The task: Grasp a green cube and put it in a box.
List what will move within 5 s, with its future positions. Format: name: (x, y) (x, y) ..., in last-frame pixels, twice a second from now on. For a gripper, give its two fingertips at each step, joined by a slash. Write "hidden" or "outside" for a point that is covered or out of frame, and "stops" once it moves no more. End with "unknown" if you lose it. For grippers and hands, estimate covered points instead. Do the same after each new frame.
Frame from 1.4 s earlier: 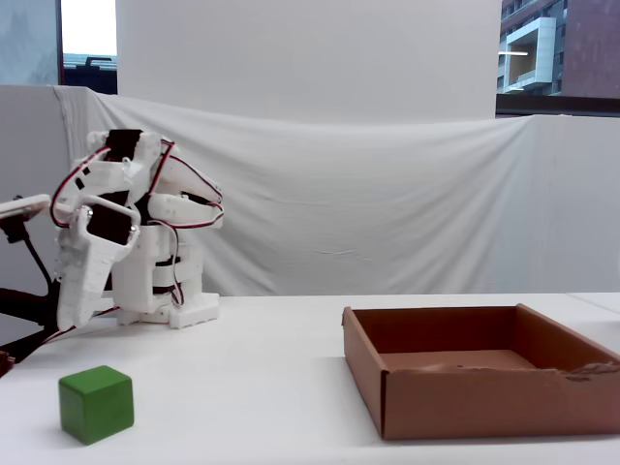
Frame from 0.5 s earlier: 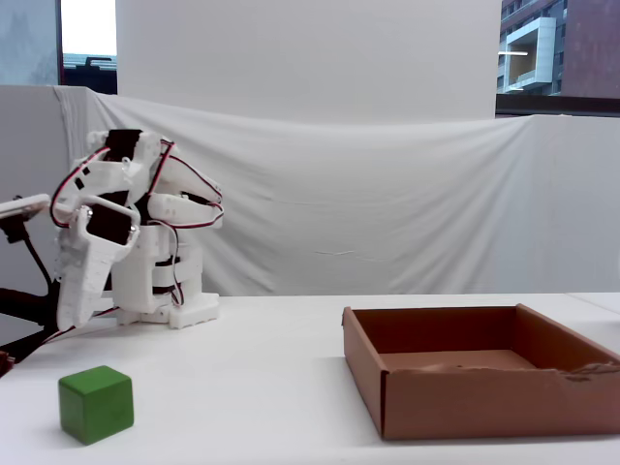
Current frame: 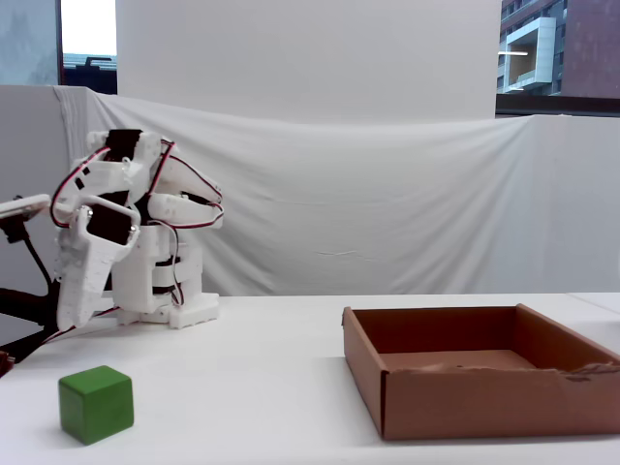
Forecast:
white robot gripper: (63, 328)/(79, 325) (70, 327)/(92, 325) (77, 326)/(105, 325) (83, 325)/(117, 325) (70, 320)/(108, 319) (49, 327)/(89, 327) (37, 341)/(76, 344) (26, 350)/(63, 355) (23, 357)/(60, 365) (48, 362)/(84, 374) (56, 372)/(92, 386)

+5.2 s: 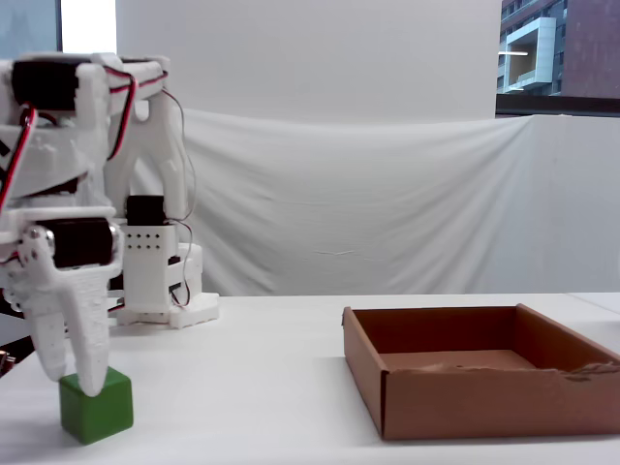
green cube: (96, 404) (100, 405) (104, 407) (112, 401) (140, 368) (167, 334) (213, 300) (285, 266) (330, 279) (352, 290) (373, 300)
white robot gripper: (56, 379)/(92, 394) (65, 384)/(102, 401) (73, 390)/(113, 408) (85, 388)/(127, 406) (109, 359)/(157, 370) (132, 329)/(187, 333) (179, 297)/(235, 296) (262, 264)/(312, 260) (306, 276)/(356, 274) (329, 288)/(378, 286) (352, 300)/(399, 297)

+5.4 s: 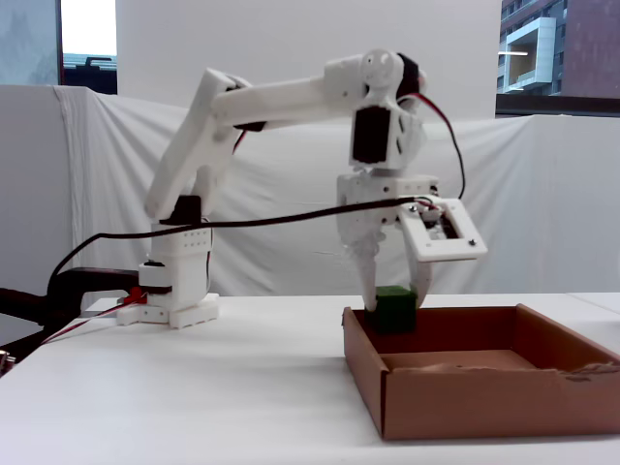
green cube: (390, 309) (393, 327) (395, 344) stops
white robot gripper: (371, 309)/(417, 306) (373, 322)/(419, 321) (375, 335)/(421, 335) (368, 323)/(416, 322) (300, 279)/(350, 276) (189, 267)/(234, 265) (130, 295)/(162, 293) (72, 324)/(89, 321) (63, 329)/(78, 326) stops

